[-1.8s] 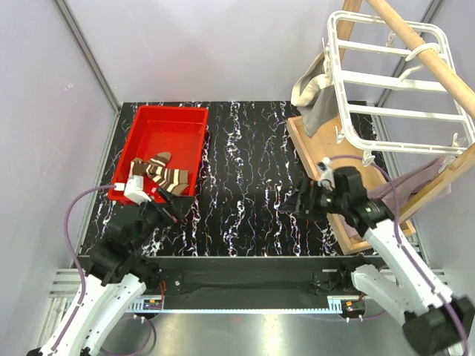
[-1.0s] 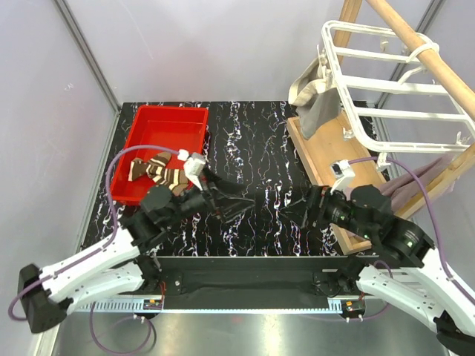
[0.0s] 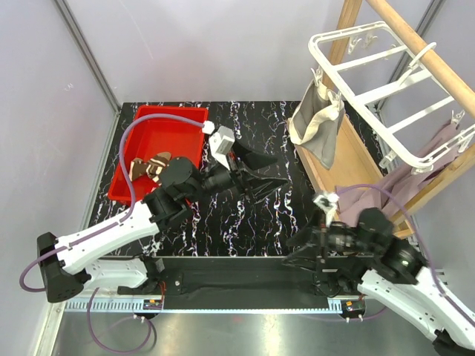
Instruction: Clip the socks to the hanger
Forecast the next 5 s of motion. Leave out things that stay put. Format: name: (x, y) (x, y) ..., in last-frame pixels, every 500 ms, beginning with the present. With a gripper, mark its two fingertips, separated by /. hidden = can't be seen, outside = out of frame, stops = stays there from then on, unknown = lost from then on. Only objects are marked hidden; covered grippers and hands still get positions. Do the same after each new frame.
grey garment with cream band: (316, 121) (306, 105) (311, 95) (316, 89) (316, 88) (309, 96) (308, 104) (305, 108) (309, 117) stops
mauve cloth: (397, 184) (395, 185) (389, 195) (385, 200) (384, 200) (383, 200) (384, 200) (386, 200) (391, 199) stops
robot's left gripper: (279, 160)/(288, 179) (292, 153)/(303, 171) (314, 137)/(330, 159) (334, 124)/(345, 139) (337, 132)/(340, 135) (334, 143)/(337, 146) (344, 148)/(347, 152) (352, 147)/(355, 151) (357, 152)/(360, 157) (342, 163)/(355, 183) (243, 145)/(259, 161)
robot's right gripper: (282, 259)/(286, 242) (323, 263)/(315, 229) (320, 174)/(332, 167) (345, 156)/(360, 155) (333, 150)/(346, 150) (327, 148)/(340, 149) (339, 145)/(352, 147) (342, 141)/(357, 141) (345, 135)/(353, 136) (352, 134)/(360, 135) (355, 138)/(362, 140)

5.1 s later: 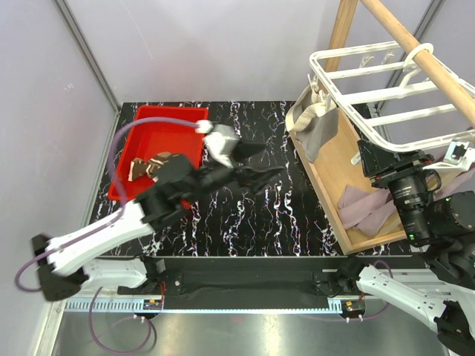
brown striped sock: (165, 175) (165, 175) (165, 175) (165, 175) (165, 175) (165, 175) (165, 175) (165, 175) (165, 175) (165, 173) (167, 163)
brown striped sock: (152, 168) (152, 168) (152, 168) (152, 168) (152, 168) (152, 168) (152, 168) (152, 168) (153, 169) (159, 172) (168, 167)
grey garment with cream band: (312, 120) (306, 124) (308, 123) (302, 120) (308, 111) (309, 112) (307, 115) (305, 119) (300, 122) stops
robot's left gripper: (270, 147)/(285, 167) (332, 147)/(346, 176) (353, 149)/(364, 173) (366, 161)/(367, 164) (366, 160)/(368, 164) (364, 157)/(368, 164) (256, 130)/(273, 139) (144, 162)/(160, 152) (160, 177)/(170, 167) (169, 181)/(174, 175) (168, 155)/(168, 155)
robot's right gripper: (359, 139)/(365, 141) (364, 144)/(368, 147) (360, 146)/(364, 149) (361, 149)/(368, 154) (362, 150)/(369, 155) (366, 150)/(367, 150) (368, 150)/(368, 150) (364, 150)/(364, 151) (358, 153)/(359, 153) stops

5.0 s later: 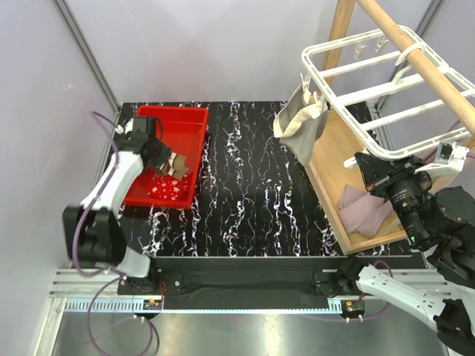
brown striped sock: (167, 162) (170, 166) (174, 169) (174, 169) (173, 168) (198, 163) (261, 177) (289, 174) (300, 170) (305, 172) (305, 170)
brown striped sock: (168, 167) (172, 171) (177, 176) (177, 176) (177, 176) (180, 175) hidden (179, 174) stops
robot's left gripper: (168, 157)/(168, 157) (168, 148)/(170, 146) (174, 165)/(179, 161) (179, 170)/(188, 162) (187, 162)/(187, 162) (209, 149)/(209, 149) (264, 153)/(264, 153) (296, 158)/(296, 158) (305, 152)/(305, 152) (310, 153)/(310, 153) (311, 153)/(311, 153)
robot's right gripper: (358, 153)/(359, 153) (357, 153)/(358, 154) (358, 154)/(358, 154) (358, 154)/(358, 154) (357, 154)/(357, 154) (355, 153)/(355, 153) (350, 149)/(351, 149) (348, 146)/(348, 146) stops

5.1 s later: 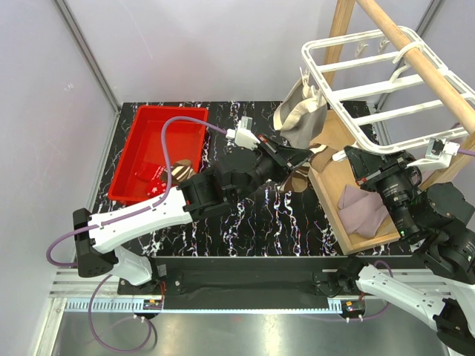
brown striped sock: (305, 170) (305, 171) (306, 171) (309, 173) (311, 172) (313, 173) (312, 178) (307, 182) (329, 159) (321, 161) (333, 159)
grey garment with cream band: (301, 113) (301, 113) (301, 113) (301, 113) (301, 113) (297, 112) (300, 110) (303, 98) (306, 95) stops
robot's left gripper: (311, 153)/(311, 153) (312, 154)/(312, 154) (311, 154)/(311, 154) (315, 157)/(315, 157) (317, 155)/(317, 155) (319, 157)/(319, 157) (322, 160)/(322, 160) (313, 161)/(322, 154) (308, 179)/(322, 184) (337, 174)/(346, 190) (339, 162)/(346, 177)
robot's right gripper: (347, 147)/(347, 147) (347, 148)/(348, 148) (348, 148)/(348, 149) (349, 148)/(349, 148) (348, 148)/(348, 148) (349, 149)/(349, 149) (345, 149)/(346, 150) (334, 159)/(349, 166) (354, 191)/(369, 182) (355, 192)/(370, 184) (350, 191)/(366, 184)

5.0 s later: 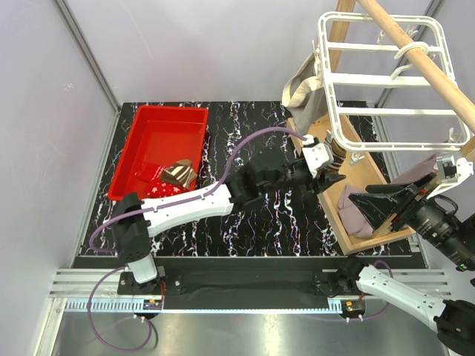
white plastic clip hanger: (390, 81) (390, 81) (390, 81) (390, 81) (388, 82) (387, 90) stops
brown striped sock: (334, 159) (315, 173) (315, 172) (315, 171) (320, 169) (312, 175) (314, 169) stops
robot's left gripper: (339, 162)/(346, 177) (352, 166)/(357, 183) (352, 156)/(358, 173) (359, 160)/(360, 163) (354, 167)/(355, 170) (347, 164)/(346, 166) stops
robot's right gripper: (350, 191)/(366, 184) (349, 189)/(364, 183) (348, 188)/(363, 182) (352, 185)/(365, 180) (351, 172)/(367, 171) (348, 154)/(358, 155) (344, 152)/(353, 154) (336, 150)/(345, 150) (336, 152)/(345, 153) (336, 152)/(346, 153) (335, 148)/(345, 149)

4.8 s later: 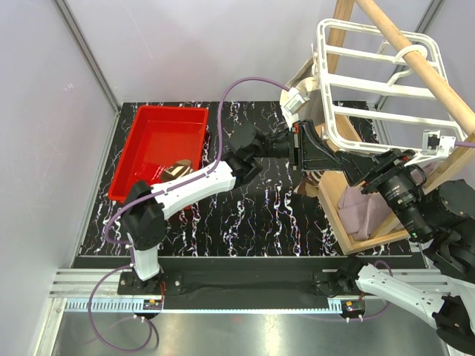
robot's left gripper: (344, 165)/(343, 166) (344, 164)/(343, 166) (336, 165)/(334, 170) (224, 132)/(240, 135) (170, 173)/(184, 165) (178, 173)/(189, 162) (183, 178)/(183, 178) (171, 165)/(178, 157) (179, 190)/(184, 186) (180, 189)/(186, 186) (186, 187)/(191, 185)
robot's right gripper: (335, 149)/(346, 150) (333, 146)/(342, 147) (337, 144)/(337, 144) (340, 145)/(341, 145) (345, 148)/(345, 148) (347, 150)/(347, 150) stops

